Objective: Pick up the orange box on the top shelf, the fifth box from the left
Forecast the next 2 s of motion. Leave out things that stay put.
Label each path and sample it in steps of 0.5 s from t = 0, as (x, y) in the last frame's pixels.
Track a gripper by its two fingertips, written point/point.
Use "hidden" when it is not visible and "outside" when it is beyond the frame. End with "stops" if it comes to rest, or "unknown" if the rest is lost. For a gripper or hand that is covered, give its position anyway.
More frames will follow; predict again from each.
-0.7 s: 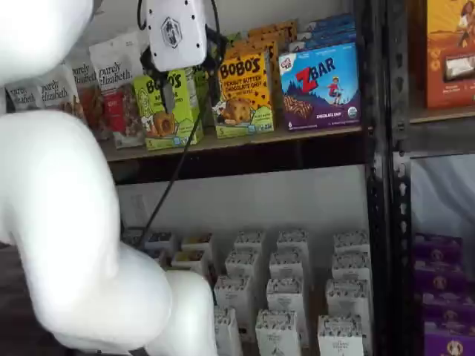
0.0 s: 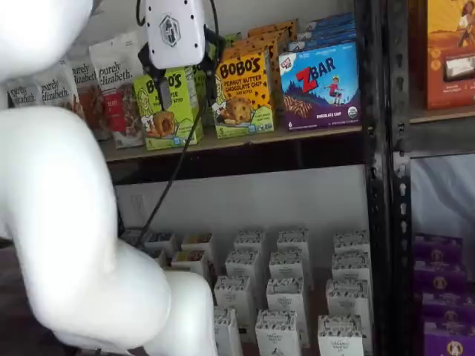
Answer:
gripper: (171, 106)/(213, 102) (185, 97)/(225, 91) (201, 86)/(240, 82) (208, 76)/(245, 74) (213, 69)/(249, 62)

